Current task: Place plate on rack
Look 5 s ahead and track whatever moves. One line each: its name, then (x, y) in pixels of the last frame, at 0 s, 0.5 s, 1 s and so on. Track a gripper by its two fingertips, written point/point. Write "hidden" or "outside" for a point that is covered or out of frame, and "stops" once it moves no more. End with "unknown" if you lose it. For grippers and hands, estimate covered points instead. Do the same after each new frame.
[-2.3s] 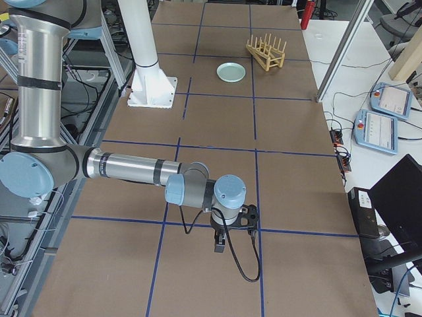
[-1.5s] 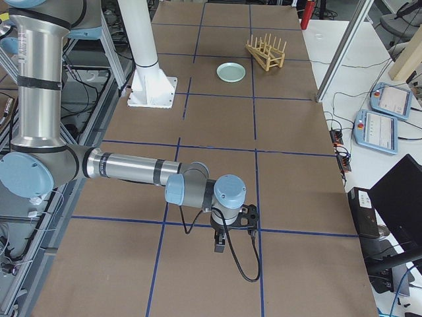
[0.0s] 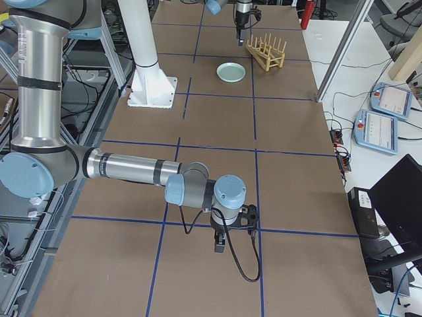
right gripper: (241, 46)/(238, 39) (238, 66)/(235, 58) (236, 80)/(233, 72) (235, 83)/(233, 76) (235, 82)/(234, 78) (235, 82)/(234, 80) (234, 81)/(234, 79) (234, 81)/(234, 79) (236, 73)/(236, 71) outside outside

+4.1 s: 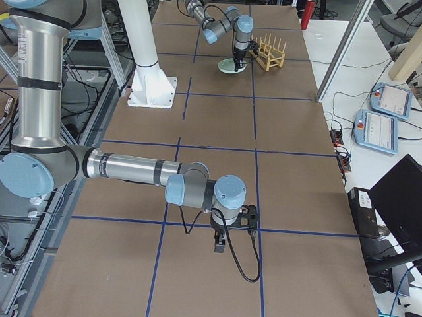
pale green plate: (232, 65) hidden hidden hidden hidden hidden hidden hidden (257, 2) (257, 8) (262, 9)

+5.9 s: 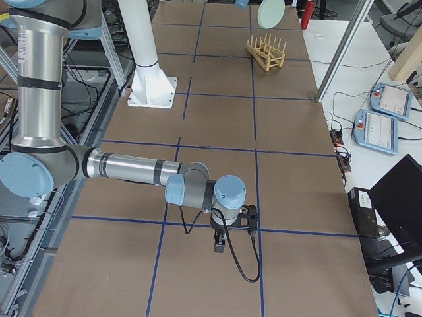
pale green plate: (271, 12) (274, 17) (277, 23) (277, 26) (276, 29) (275, 33) (274, 36) (274, 37) (274, 38) (275, 40) (275, 42)
right gripper: outside outside (278, 9)/(279, 7) (278, 11)/(279, 10) (277, 15)/(278, 13) (276, 19)/(277, 17) (274, 22)/(276, 21) (274, 23)/(276, 22) (274, 25)/(276, 22) (273, 25)/(276, 19) (272, 26)/(276, 15)

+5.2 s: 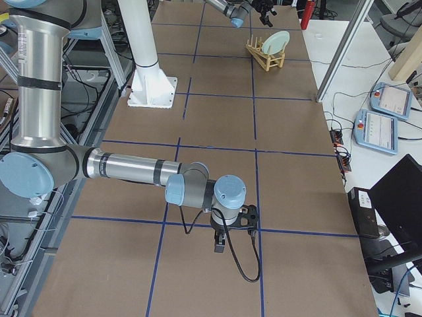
right gripper: (272, 26)/(276, 14) (271, 16)/(275, 7) (270, 7)/(274, 0) (264, 7)/(267, 0) (257, 7)/(260, 0) (252, 7)/(253, 0) (249, 6)/(249, 0) (247, 5)/(247, 0) outside outside outside

